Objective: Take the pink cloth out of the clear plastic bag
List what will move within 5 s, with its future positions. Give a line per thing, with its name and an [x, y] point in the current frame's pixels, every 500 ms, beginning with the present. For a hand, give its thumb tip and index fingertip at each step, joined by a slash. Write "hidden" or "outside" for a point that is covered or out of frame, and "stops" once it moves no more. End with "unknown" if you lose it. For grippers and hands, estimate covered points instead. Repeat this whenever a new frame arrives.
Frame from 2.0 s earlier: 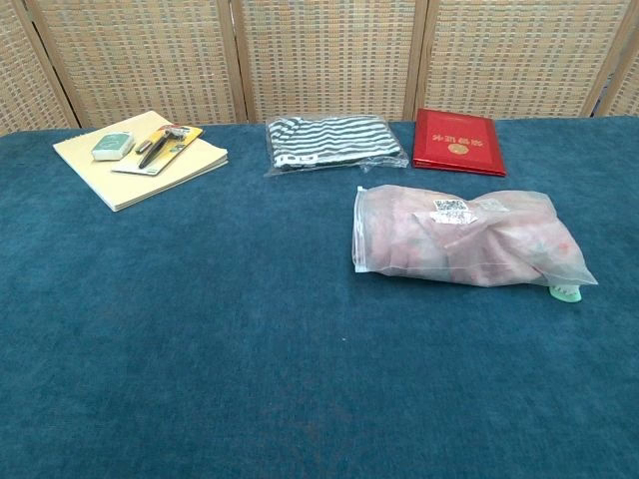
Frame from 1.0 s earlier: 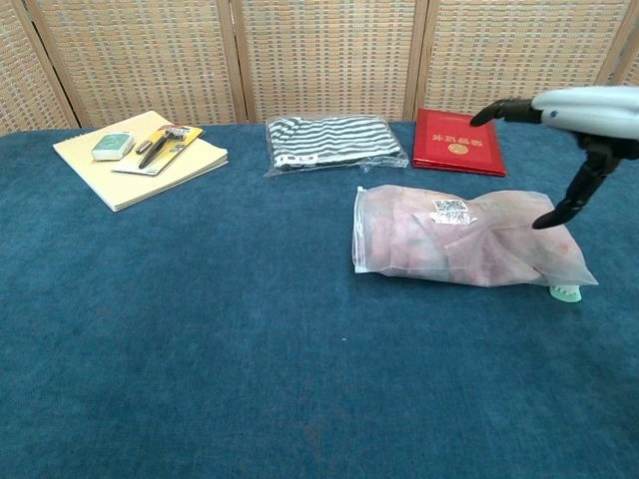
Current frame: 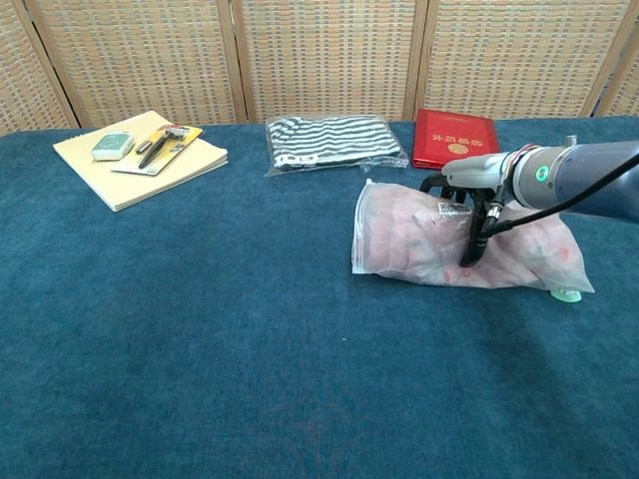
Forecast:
pink floral cloth: [467, 237] [416, 206] [336, 171] [321, 172] [310, 163] [312, 153] [322, 162] [319, 203] [320, 188] [322, 184] [324, 183]
clear plastic bag: [466, 237] [418, 209] [338, 174] [323, 175] [310, 166] [313, 157] [325, 167] [323, 207] [322, 194] [325, 190] [326, 189]
left robot hand: outside outside [57, 162]/[91, 99] [172, 174]/[197, 124] [199, 179]/[235, 112] [214, 167]/[252, 117] [222, 174]/[259, 123] [229, 190]/[264, 138] [239, 163]/[272, 114] [247, 152]/[281, 102] [249, 154]/[283, 104]
right robot hand: [463, 265]/[420, 194] [409, 222]/[387, 152] [336, 190]/[310, 115] [319, 191]/[295, 118] [308, 182]/[284, 108] [309, 174]/[288, 100] [348, 183]/[320, 104] [483, 213]/[407, 123] [514, 240]/[414, 177] [440, 280]/[337, 261] [413, 288]/[316, 276]

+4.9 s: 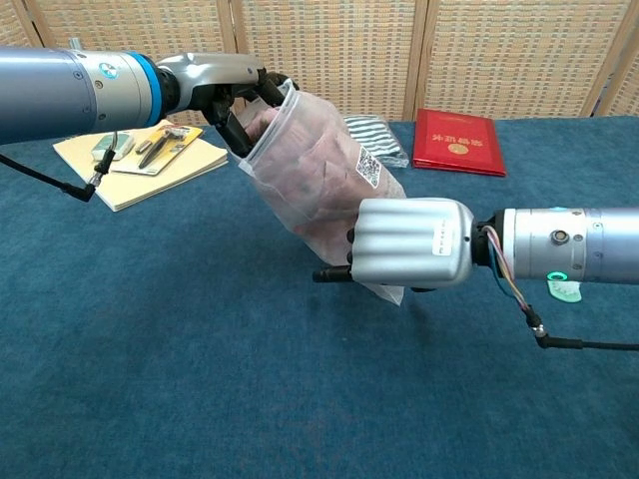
pink floral cloth: [323, 184] [326, 183] [326, 184] [325, 184] [321, 184] [319, 184] [317, 182] [318, 179] [313, 167] [233, 143] [91, 145]
clear plastic bag: [326, 190] [328, 189] [329, 189] [328, 189] [323, 189] [321, 189] [319, 187] [320, 184] [326, 175] [377, 170] [457, 175]
left robot hand: [249, 155]/[283, 105] [252, 153]/[286, 103] [255, 159]/[288, 107] [255, 159]/[288, 106] [250, 160]/[282, 109] [249, 160]/[280, 110] [248, 159]/[278, 108] [246, 155]/[275, 105] [231, 138]/[259, 91] [165, 88]/[180, 46] [63, 53]/[56, 0]
right robot hand: [411, 288]/[313, 276] [416, 287]/[323, 273] [408, 287]/[321, 270] [399, 285]/[329, 268] [388, 282]/[329, 269] [382, 282]/[332, 270] [377, 280]/[335, 270] [373, 275]/[341, 267] [389, 261]/[365, 256] [463, 233]/[440, 229] [551, 212]/[518, 205]

